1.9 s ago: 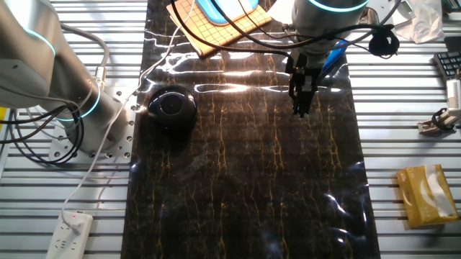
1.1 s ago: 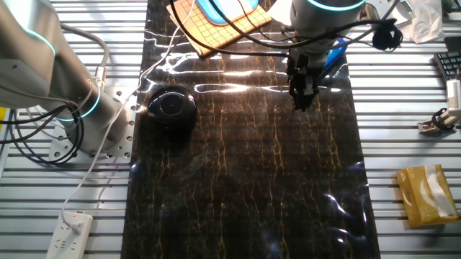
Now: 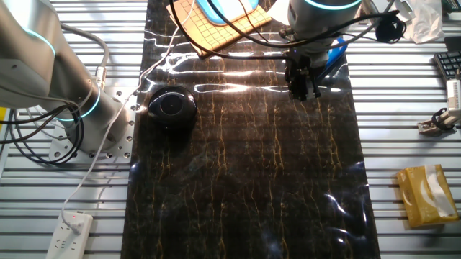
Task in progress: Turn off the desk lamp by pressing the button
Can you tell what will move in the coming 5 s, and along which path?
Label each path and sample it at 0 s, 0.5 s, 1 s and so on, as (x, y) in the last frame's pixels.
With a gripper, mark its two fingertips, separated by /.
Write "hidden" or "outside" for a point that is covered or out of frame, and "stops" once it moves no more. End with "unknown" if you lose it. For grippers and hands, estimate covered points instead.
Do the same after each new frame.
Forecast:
gripper: (294, 96)/(294, 96) (294, 96)/(294, 96) (294, 94)/(294, 94) (295, 92)/(295, 92) (298, 85)/(298, 85) (299, 83)/(299, 83) stops

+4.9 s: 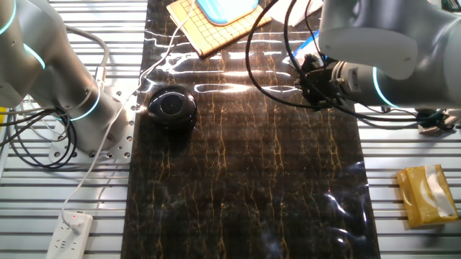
gripper: (298, 84)/(298, 84) (287, 64)/(287, 64) (268, 47)/(268, 47) (263, 43)/(263, 43) (263, 43)/(263, 43) (263, 43)/(263, 43) (263, 43)/(263, 43) (262, 43)/(262, 43) (257, 37)/(257, 37) (250, 31)/(250, 31) (246, 26)/(246, 26)

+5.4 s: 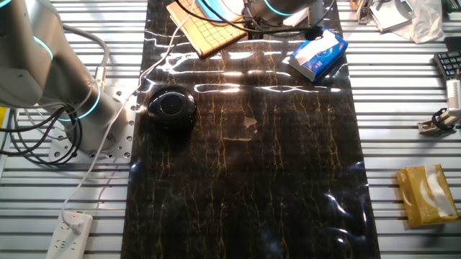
gripper: (245, 23)/(245, 23) (244, 20)/(244, 20) (241, 18)/(241, 18) (240, 18)/(240, 18) (239, 16)/(239, 16) (237, 13)/(237, 13) (238, 10)/(238, 10) (239, 8)/(239, 8) stops

